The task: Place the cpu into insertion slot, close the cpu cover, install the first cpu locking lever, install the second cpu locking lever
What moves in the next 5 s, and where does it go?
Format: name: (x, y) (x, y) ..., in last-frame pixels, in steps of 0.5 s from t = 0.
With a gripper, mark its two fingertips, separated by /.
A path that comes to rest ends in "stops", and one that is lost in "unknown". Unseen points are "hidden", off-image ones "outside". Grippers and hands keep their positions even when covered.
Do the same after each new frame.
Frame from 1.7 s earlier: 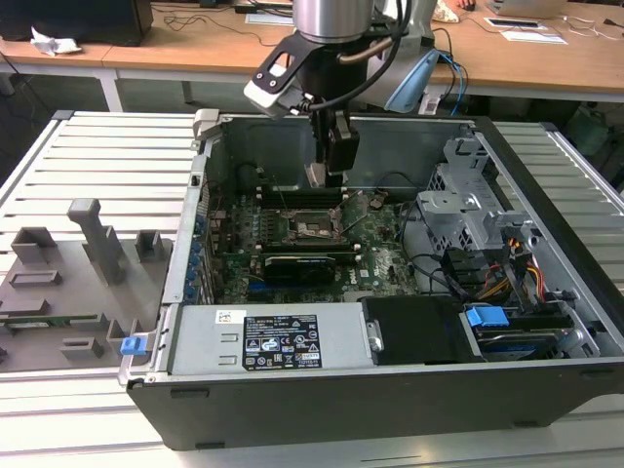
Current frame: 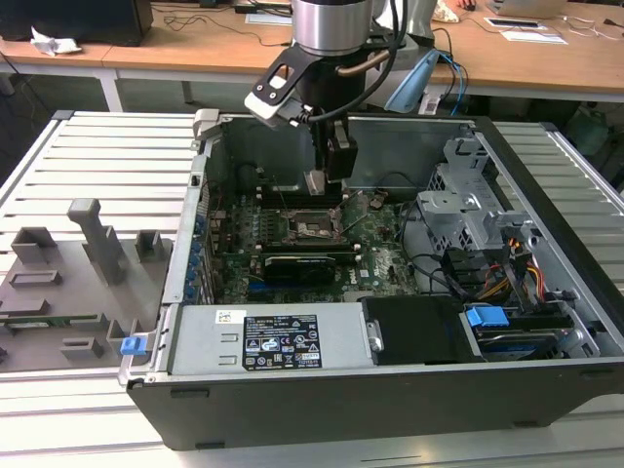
silver CPU chip: (325, 182) (324, 184) (323, 186) (323, 188) (322, 189) (322, 190) (322, 191) (322, 193) (321, 196) (320, 200) (320, 203)
gripper: (332, 195)/(324, 174) (331, 197)/(324, 176) (331, 198)/(324, 177) (331, 201)/(323, 180) (330, 203)/(323, 182) (330, 204)/(323, 183) (330, 204)/(324, 184) (330, 206)/(324, 185) (329, 209)/(323, 188) (328, 215)/(323, 194) (327, 218)/(324, 197)

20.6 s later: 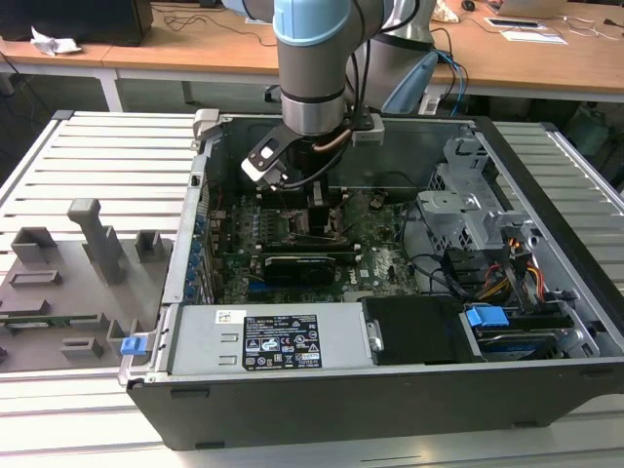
gripper: (317, 235)/(315, 216) (316, 235)/(314, 216) (316, 235)/(314, 216) (315, 236)/(313, 217) (315, 237)/(313, 217) (316, 238)/(313, 215) (316, 236)/(313, 214) (315, 232)/(314, 216) (315, 225)/(314, 222) stops

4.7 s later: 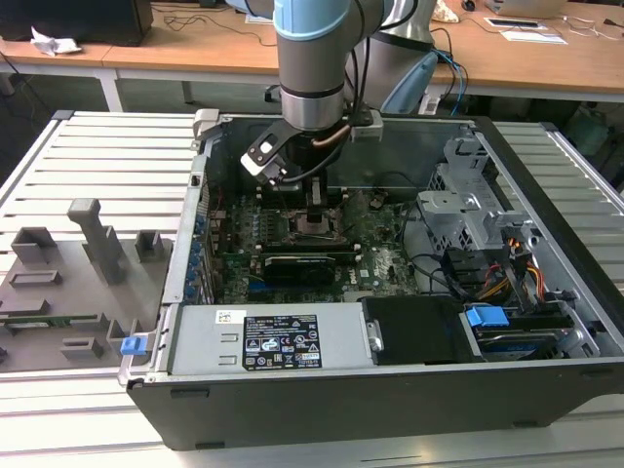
gripper: (315, 222)/(315, 222) (315, 222)/(315, 221) (315, 221)/(315, 221) (315, 220)/(315, 219) (315, 218)/(315, 218) (315, 215)/(315, 215) (316, 210)/(316, 210) (323, 210)/(323, 209) (323, 204)/(323, 204) (326, 203)/(326, 203) (328, 200)/(328, 200)

